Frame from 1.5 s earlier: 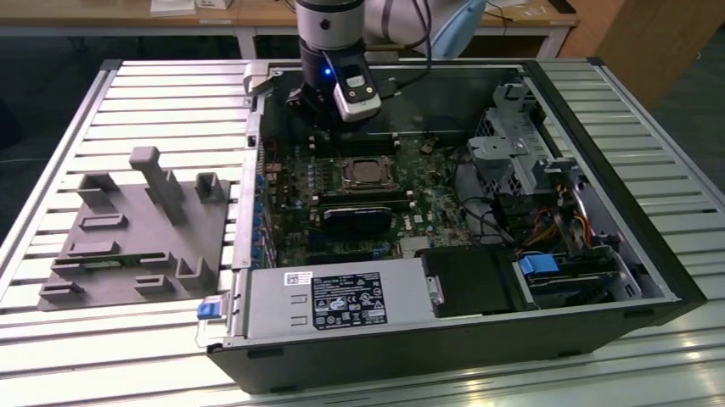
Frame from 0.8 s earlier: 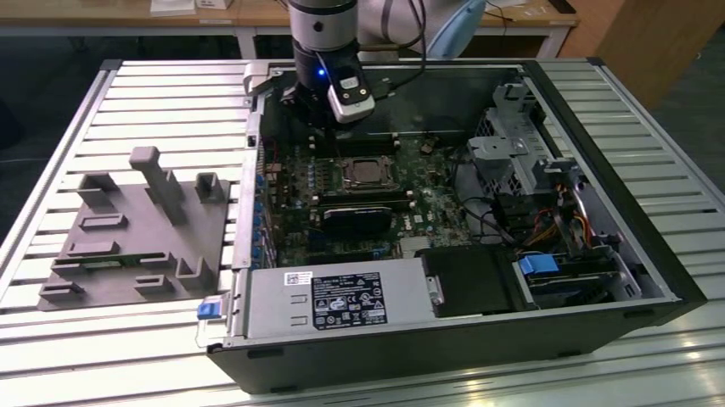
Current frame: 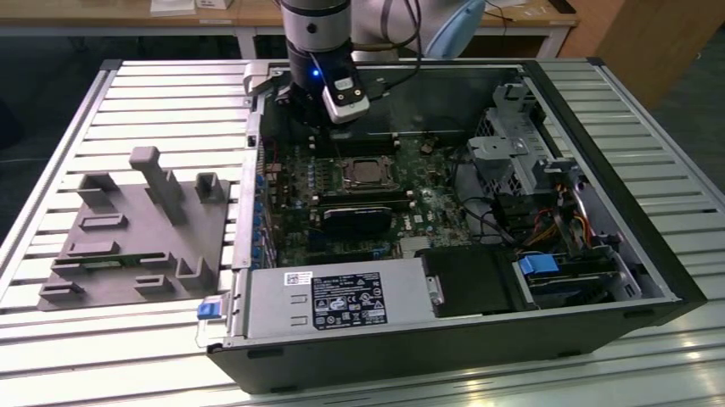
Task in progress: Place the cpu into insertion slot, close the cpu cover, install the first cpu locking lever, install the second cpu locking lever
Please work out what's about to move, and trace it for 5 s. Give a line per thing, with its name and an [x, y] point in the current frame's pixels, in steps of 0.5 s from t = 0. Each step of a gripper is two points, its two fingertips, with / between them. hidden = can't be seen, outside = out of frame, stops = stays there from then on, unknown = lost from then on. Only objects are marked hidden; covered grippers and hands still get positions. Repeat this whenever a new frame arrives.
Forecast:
metal CPU locking lever: [336, 147] [336, 147] [336, 147] [337, 147] [338, 146] [338, 146] [339, 146] [341, 146] [346, 145] [355, 148] [361, 149]
gripper: [329, 142]/[329, 142] [327, 140]/[327, 140] [326, 138]/[326, 138] [325, 135]/[325, 135] [324, 132]/[324, 132] [324, 132]/[324, 132] [329, 132]/[329, 132] [337, 132]/[337, 132] [345, 132]/[345, 132] [352, 131]/[352, 131] [356, 131]/[356, 131]

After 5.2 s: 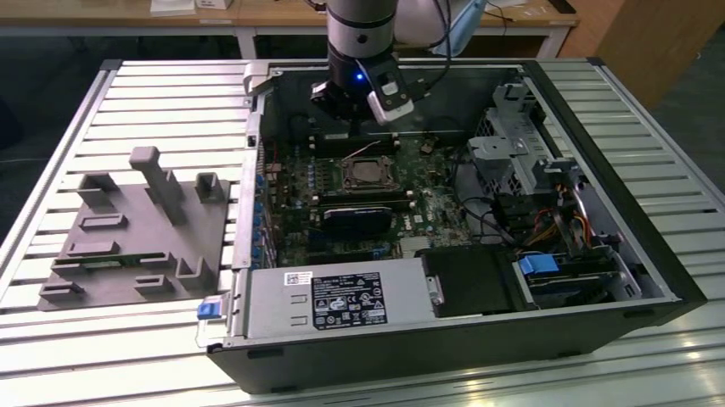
gripper: [356, 132]/[356, 132] [360, 132]/[360, 132] [363, 133]/[363, 133] [364, 135]/[364, 135] [364, 138]/[364, 138] [364, 138]/[364, 138] [365, 138]/[365, 138] stops

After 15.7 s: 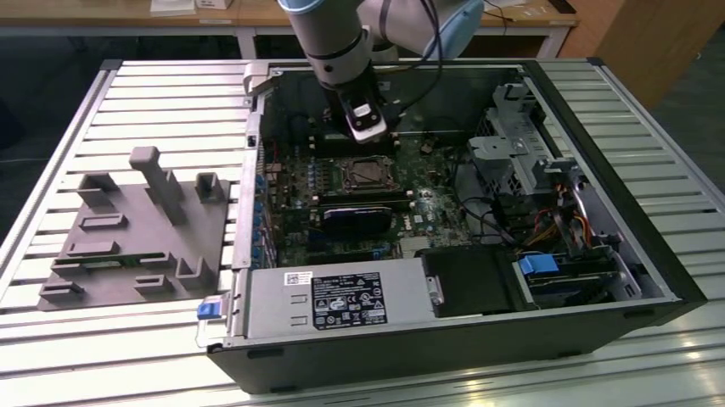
gripper: [375, 148]/[375, 148] [376, 143]/[376, 143] [376, 143]/[376, 143] [374, 145]/[374, 145] [372, 149]/[372, 149] [370, 153]/[370, 153] [367, 156]/[367, 156] [365, 160]/[365, 160] [366, 165]/[366, 165] stops

